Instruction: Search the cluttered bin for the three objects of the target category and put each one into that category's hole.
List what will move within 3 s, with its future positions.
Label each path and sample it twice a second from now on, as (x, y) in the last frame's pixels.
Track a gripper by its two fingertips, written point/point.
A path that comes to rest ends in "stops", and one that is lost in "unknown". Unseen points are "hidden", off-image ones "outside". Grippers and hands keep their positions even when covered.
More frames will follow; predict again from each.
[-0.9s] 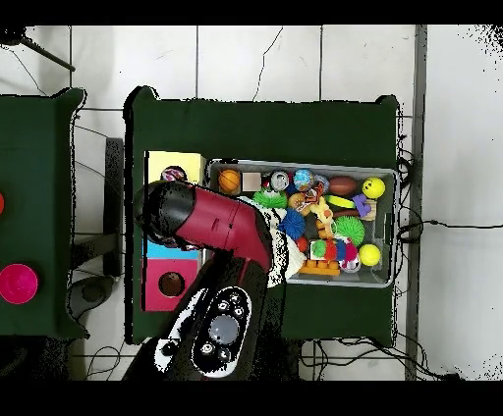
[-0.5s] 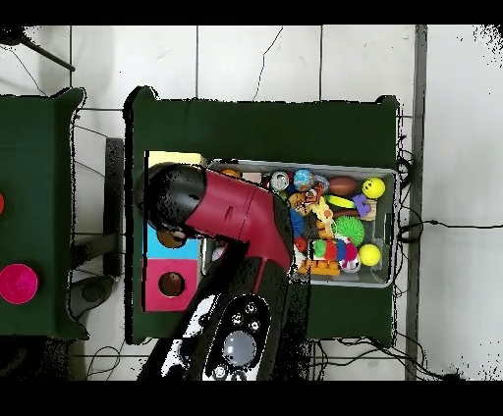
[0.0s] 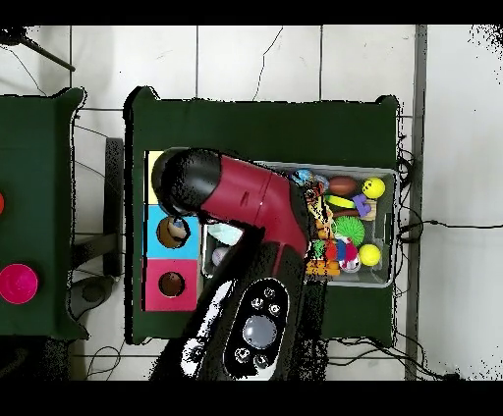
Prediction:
gripper: (219, 202)/(219, 202) (249, 198)/(249, 198) (261, 202)/(261, 202) (260, 204)/(260, 204) (252, 200)/(252, 200) (255, 193)/(255, 193) (255, 194)/(255, 194)

